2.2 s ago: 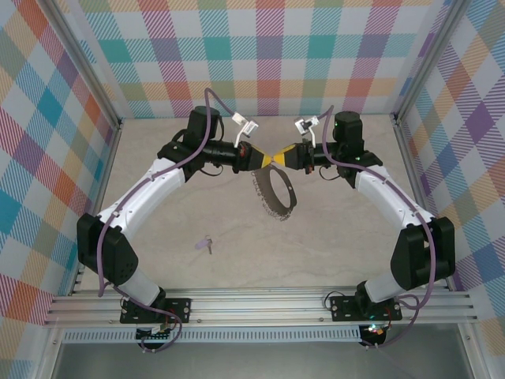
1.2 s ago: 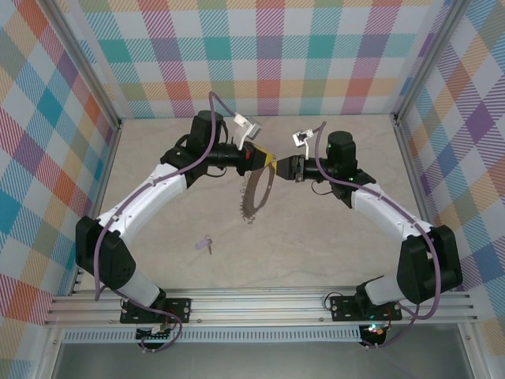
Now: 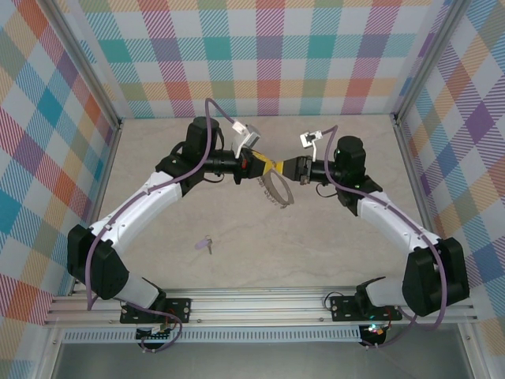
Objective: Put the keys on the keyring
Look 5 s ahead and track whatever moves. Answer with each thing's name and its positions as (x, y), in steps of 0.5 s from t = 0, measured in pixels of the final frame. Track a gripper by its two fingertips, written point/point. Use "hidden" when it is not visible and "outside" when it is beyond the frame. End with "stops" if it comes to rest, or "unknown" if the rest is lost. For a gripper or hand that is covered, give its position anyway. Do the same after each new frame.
metal oval plate with keyrings: (276, 186) (275, 190) (275, 191) (276, 190) (275, 192) (273, 197) (274, 194) (273, 192) (272, 186) (276, 184) (276, 182)
robot's left gripper: (271, 165)/(272, 165) (272, 167)/(272, 167) (272, 167)/(272, 168) (273, 167)/(273, 167) (273, 167)/(273, 167) (273, 167)/(273, 167) (274, 166)/(274, 166) (266, 151)/(273, 159) (251, 144)/(263, 150) (260, 157)/(265, 161) (267, 158)/(270, 161)
robot's right gripper: (275, 165)/(276, 165) (280, 157)/(280, 156) (285, 165)/(286, 163) (281, 169)/(281, 167) (277, 171)/(277, 170) (276, 169)/(276, 169) (277, 168)/(277, 168) (278, 163)/(278, 163) (279, 164)/(279, 164) (280, 162)/(280, 162) (279, 157)/(279, 157)

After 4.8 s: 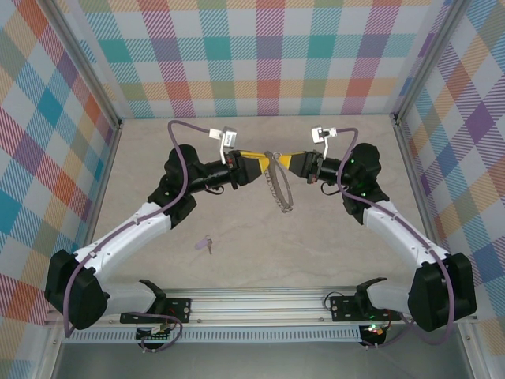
metal oval plate with keyrings: (279, 182) (274, 182) (273, 182) (272, 183) (271, 184) stops
robot's left gripper: (265, 158)/(269, 161) (270, 159)/(273, 161) (268, 158)/(272, 161) (265, 158)/(269, 161) (270, 157)/(274, 160) (269, 151)/(274, 154) (268, 151)/(273, 154) (271, 154)/(274, 157) (273, 155)/(273, 156) (272, 152)/(277, 156) (276, 153)/(279, 156)

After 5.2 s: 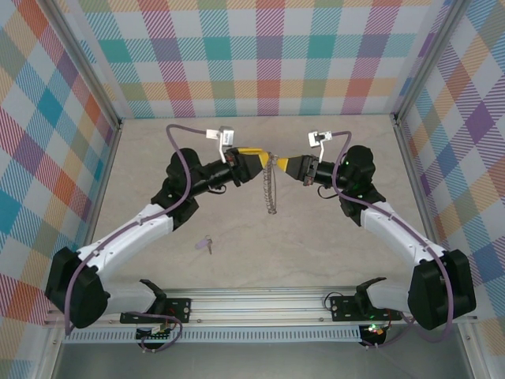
metal oval plate with keyrings: (270, 184) (269, 187) (267, 191) (264, 196) (258, 198) (257, 192) (263, 189) (272, 192) (273, 195) (273, 198) (270, 198)
robot's left gripper: (262, 151)/(267, 155) (264, 157)/(269, 160) (260, 156)/(266, 158) (258, 156)/(265, 157) (258, 156)/(265, 157) (257, 156)/(264, 156) (253, 158)/(260, 159) (263, 154)/(266, 157) (271, 162)/(273, 165) (273, 164)/(277, 167) (276, 167)/(277, 168)
robot's right gripper: (278, 162)/(278, 162) (279, 163)/(279, 163) (273, 164)/(273, 164) (271, 169)/(271, 169) (268, 178)/(268, 178) (269, 173)/(269, 173) (275, 168)/(275, 168) (278, 170)/(278, 170) stops

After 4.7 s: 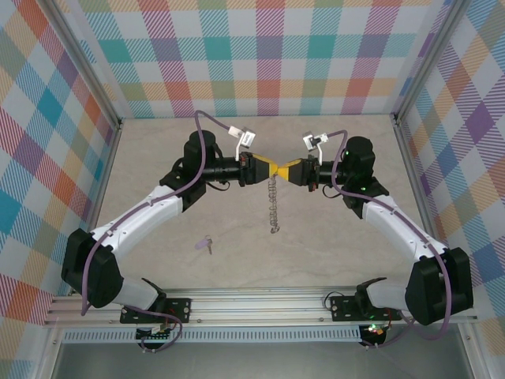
metal oval plate with keyrings: (273, 200) (273, 199) (280, 198) (282, 195) (281, 196) (279, 196) (276, 195) (281, 195) (284, 195) (281, 195) (278, 195)
robot's right gripper: (278, 171)/(278, 171) (279, 171)/(279, 171) (279, 170)/(279, 170) (289, 161)/(291, 157) (288, 168)/(290, 164) (281, 174)/(283, 170) (279, 153)/(281, 152) (291, 154)/(293, 154) (294, 166)/(295, 164) (286, 173)/(287, 171) (283, 173)/(284, 171)

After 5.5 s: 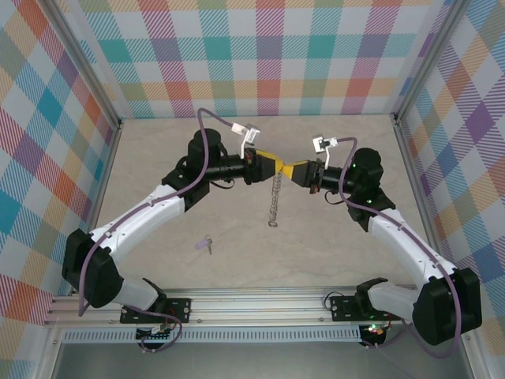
metal oval plate with keyrings: (275, 196) (280, 184) (281, 162) (278, 168) (281, 162) (280, 169) (279, 176) (277, 183) (281, 186) stops
robot's left gripper: (278, 160)/(282, 164) (264, 143)/(270, 144) (273, 140)/(276, 142) (280, 137)/(283, 138) (283, 135)/(285, 136) (285, 135)/(285, 135) (288, 145)/(289, 145) (285, 161)/(285, 161) stops
robot's right gripper: (283, 169)/(283, 169) (287, 155)/(287, 155) (290, 138)/(290, 138) (288, 138)/(288, 137) (287, 138)/(287, 138) (287, 139)/(288, 137) (302, 151)/(307, 149) (299, 163)/(303, 161) (298, 163)/(299, 161) (296, 166)/(296, 164) (290, 168)/(291, 167)

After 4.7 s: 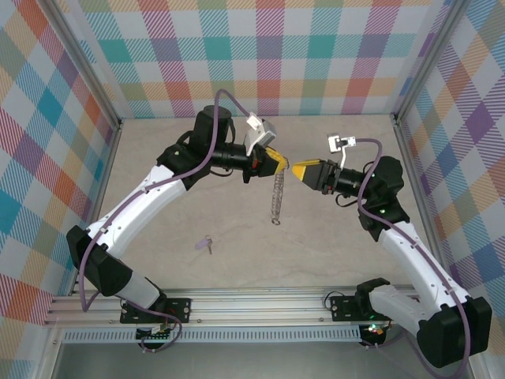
metal oval plate with keyrings: (279, 192) (282, 187) (285, 193) (283, 195) (282, 189) (281, 182) (285, 171) (283, 169) (279, 165) (276, 170) (277, 170)
robot's left gripper: (285, 164)/(285, 164) (286, 165)/(286, 165) (286, 165)/(286, 165) (283, 151)/(287, 158) (267, 141)/(276, 150) (266, 144)/(273, 150) (268, 145)/(272, 146) (272, 137)/(274, 138) (275, 139)/(278, 140) stops
robot's right gripper: (293, 168)/(293, 166) (290, 167)/(290, 166) (287, 168)/(287, 167) (287, 166)/(287, 166) (288, 164)/(288, 164) (287, 165)/(287, 165) (292, 148)/(292, 148) (290, 139)/(290, 139) (285, 141)/(285, 140) stops

